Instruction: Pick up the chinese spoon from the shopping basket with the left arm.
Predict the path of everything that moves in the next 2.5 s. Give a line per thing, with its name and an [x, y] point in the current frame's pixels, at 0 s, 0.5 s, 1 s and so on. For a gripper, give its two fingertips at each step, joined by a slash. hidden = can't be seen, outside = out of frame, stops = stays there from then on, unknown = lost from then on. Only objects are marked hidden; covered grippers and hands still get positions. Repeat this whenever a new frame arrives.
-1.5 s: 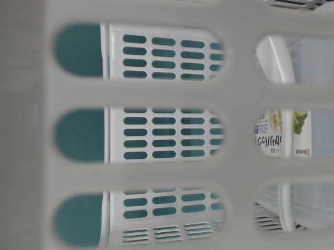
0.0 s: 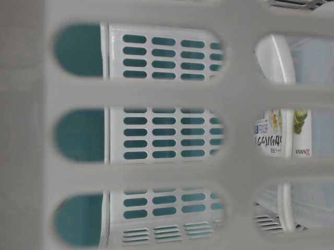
white chinese spoon: [282, 117] [282, 117] [282, 117] [224, 117] [164, 117] [127, 117]
black robot gripper: outside [165, 136]/[154, 135] [315, 143]/[295, 139] [254, 136]/[239, 134] [188, 128]/[179, 129] [147, 124]/[141, 125]

